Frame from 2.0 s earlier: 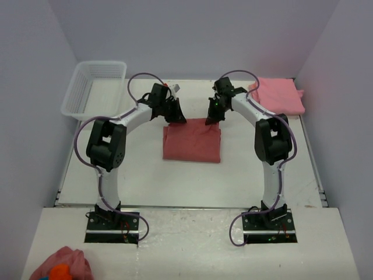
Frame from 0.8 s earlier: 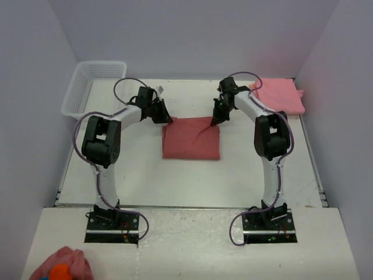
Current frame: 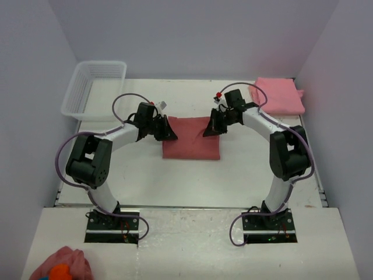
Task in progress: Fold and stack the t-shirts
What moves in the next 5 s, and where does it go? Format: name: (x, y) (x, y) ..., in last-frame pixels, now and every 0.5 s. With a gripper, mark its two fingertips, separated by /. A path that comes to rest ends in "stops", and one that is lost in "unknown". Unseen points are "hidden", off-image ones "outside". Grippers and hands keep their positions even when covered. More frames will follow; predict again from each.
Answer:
robot's left gripper: (178, 138)/(178, 138) (179, 142)/(179, 142) (175, 145)/(175, 145) (172, 133)/(172, 133) (172, 140)/(172, 140) (170, 156)/(170, 156) (165, 148)/(165, 148) (180, 128)/(181, 128) (186, 134)/(186, 134) stops
robot's right gripper: (203, 135)/(203, 135) (198, 141)/(198, 141) (201, 147)/(201, 147) (196, 141)/(196, 141) (200, 144)/(200, 144) (203, 158)/(203, 158) (206, 148)/(206, 148) (207, 129)/(222, 133) (214, 134)/(228, 140) (211, 136)/(225, 144) (210, 136)/(223, 145)

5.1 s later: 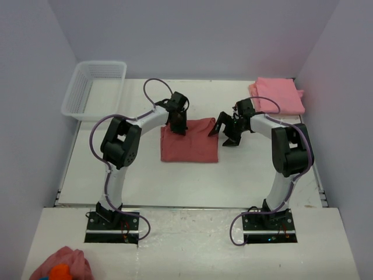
folded dark red t-shirt: (189, 141) (189, 141) (188, 142) (188, 143) (200, 127) (213, 111) (231, 99) (245, 93) (254, 89) (262, 88) (270, 87)
robot's left gripper: (186, 134)/(186, 134) (186, 134)/(186, 134) (187, 134)/(187, 134) (186, 136)/(186, 136) (178, 125)/(179, 125) (177, 132)/(178, 132) (176, 138)/(177, 138) (176, 141)/(178, 140) stops
robot's right gripper: (209, 136)/(222, 145) (201, 135)/(212, 145) (200, 142)/(204, 145) (203, 143)/(203, 143) (212, 134)/(212, 134) (221, 104)/(222, 104) (238, 90)/(238, 90) (253, 82)/(254, 81) (262, 77)/(262, 77) (268, 74)/(268, 73) (274, 76)/(274, 76)

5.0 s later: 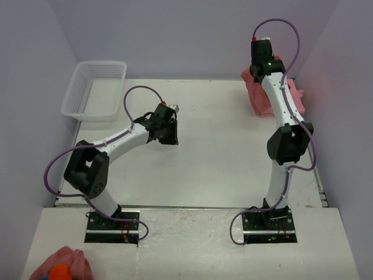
folded dark red t-shirt: (270, 87) (274, 91) (276, 95) (278, 96) (280, 96) stops
robot's left gripper: (177, 143)/(178, 143) (176, 146)/(177, 146) (175, 148)/(177, 148) (175, 151)/(177, 151) (173, 157)/(174, 157) (176, 157)/(177, 157) (176, 156)/(177, 156) (177, 157)/(177, 157) (178, 160)/(178, 160) (174, 157)/(179, 157) (159, 136)/(179, 136)
robot's right gripper: (273, 76)/(274, 76) (283, 77)/(283, 77) (282, 92)/(282, 92) (290, 87)/(290, 87) (282, 87)/(300, 86) (281, 53)/(281, 53) (264, 96)/(264, 96) (286, 96)/(286, 96) (295, 102)/(295, 102) (289, 85)/(289, 85) (244, 90)/(264, 94)

